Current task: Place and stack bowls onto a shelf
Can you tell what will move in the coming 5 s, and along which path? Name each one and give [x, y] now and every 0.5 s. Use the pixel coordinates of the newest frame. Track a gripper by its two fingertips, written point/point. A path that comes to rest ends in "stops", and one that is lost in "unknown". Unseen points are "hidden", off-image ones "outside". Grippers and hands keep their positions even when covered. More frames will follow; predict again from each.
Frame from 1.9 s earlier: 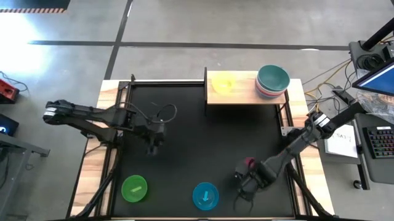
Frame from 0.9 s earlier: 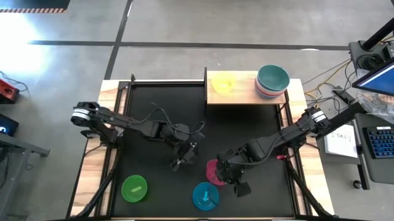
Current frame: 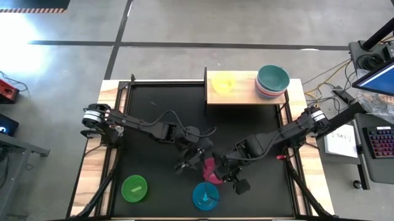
pink plastic bowl: [214, 171] [212, 171] [213, 164] [216, 152] [221, 116] [224, 83] [223, 77] [220, 77] stops
left gripper: [198, 171]/[209, 159] [201, 173]/[206, 166] [203, 167]/[205, 165] [205, 156]/[207, 153] [211, 123]/[213, 120] [218, 94]/[219, 91] [219, 87]/[220, 84] [218, 85]/[219, 82] [214, 88]/[216, 80] [208, 97]/[211, 84] [204, 119]/[208, 104]
right gripper: [215, 174]/[214, 171] [214, 173]/[213, 170] [218, 171]/[215, 159] [225, 160]/[222, 144] [233, 149]/[232, 133] [240, 144]/[239, 127] [242, 144]/[241, 127] [244, 142]/[243, 126] [243, 143]/[242, 127] stops

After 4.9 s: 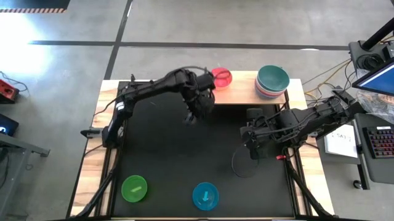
green plastic bowl: [134, 188] [134, 188] [134, 188] [134, 188] [134, 188] [134, 188] [135, 187] [139, 181] [155, 172] [174, 168] [189, 162]
left gripper: [208, 115]/[212, 101] [187, 134]/[190, 119] [161, 163]/[168, 149] [145, 182]/[153, 169] [133, 194]/[143, 182] [130, 199]/[137, 190] [132, 196]/[134, 194] [135, 191]/[138, 188] [150, 182]/[152, 180] [168, 179]/[170, 176] [182, 174]/[183, 172]
right gripper: [241, 144]/[239, 128] [239, 144]/[238, 128] [239, 144]/[238, 128] [239, 144]/[238, 128] [239, 144]/[238, 128] [239, 144]/[238, 128] [239, 144]/[238, 128] [239, 144]/[238, 128] [239, 144]/[238, 128] [238, 146]/[236, 130] [232, 146]/[230, 129]

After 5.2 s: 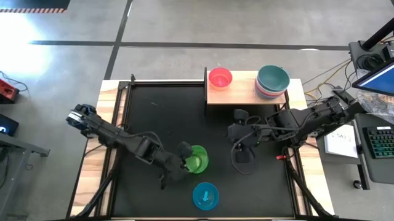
green plastic bowl: [195, 159] [204, 165] [208, 174] [211, 178] [214, 178] [218, 180] [221, 160] [225, 111] [227, 66] [219, 70] [221, 72]
left gripper: [187, 171]/[188, 168] [194, 174]/[195, 171] [197, 181]/[198, 179] [199, 184]/[201, 182] [202, 182]/[205, 177] [204, 177]/[211, 165] [204, 165]/[211, 150] [199, 145]/[204, 130] [193, 125]/[195, 109] [191, 120]/[189, 102] [190, 121]/[188, 102]
right gripper: [228, 144]/[227, 128] [224, 155]/[221, 139] [225, 165]/[219, 151] [225, 173]/[218, 161] [223, 176]/[219, 169] [225, 177]/[223, 174] [228, 158]/[226, 156] [230, 113]/[228, 111] [228, 72]/[226, 69] [218, 76]/[216, 74] [219, 78]/[218, 76]

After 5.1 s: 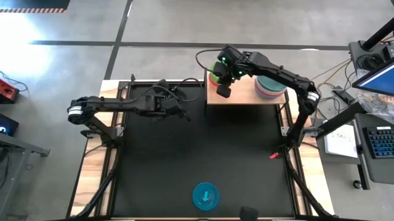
left gripper: [190, 121]/[188, 103] [190, 121]/[188, 103] [190, 119]/[187, 101] [188, 126]/[187, 108] [188, 153]/[190, 137] [188, 181]/[192, 165] [189, 199]/[196, 184] [193, 202]/[200, 189] [195, 200]/[198, 193] [195, 199]/[197, 196] [195, 199]/[196, 196]
right gripper: [220, 79]/[219, 76] [222, 82]/[216, 73] [233, 75]/[224, 63] [225, 95]/[216, 83] [226, 131]/[218, 118] [227, 167]/[220, 152] [227, 191]/[221, 175] [228, 195]/[222, 179] [228, 197]/[222, 181] [227, 197]/[221, 181] [226, 198]/[220, 183]

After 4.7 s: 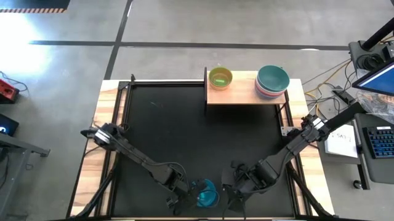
blue plastic bowl: [204, 193] [204, 192] [204, 192] [206, 193] [209, 193] [212, 190] [215, 185] [217, 156] [219, 122] [221, 87] [221, 72]
left gripper: [195, 200]/[197, 196] [194, 199]/[196, 196] [193, 199]/[195, 196] [194, 199]/[196, 196] [197, 199]/[199, 196] [201, 196]/[204, 191] [205, 191]/[210, 182] [192, 176]/[197, 164] [175, 158]/[178, 144] [157, 141]/[160, 124] [157, 135]/[156, 118]
right gripper: [227, 197]/[221, 182] [226, 198]/[219, 184] [224, 200]/[217, 185] [223, 201]/[217, 191] [222, 200]/[219, 195] [221, 197]/[220, 194] [220, 192]/[219, 189] [220, 164]/[219, 162] [221, 131]/[220, 128] [222, 97]/[220, 95] [218, 83]/[216, 80]

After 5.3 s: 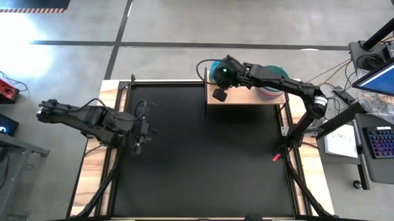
right gripper: [217, 82]/[216, 80] [222, 83]/[220, 80] [227, 83]/[222, 74] [253, 79]/[246, 66] [264, 82]/[258, 69] [259, 91]/[252, 77] [255, 101]/[249, 87] [258, 98]/[251, 84] [261, 93]/[255, 80] [265, 84]/[259, 73] [265, 83]/[258, 73]

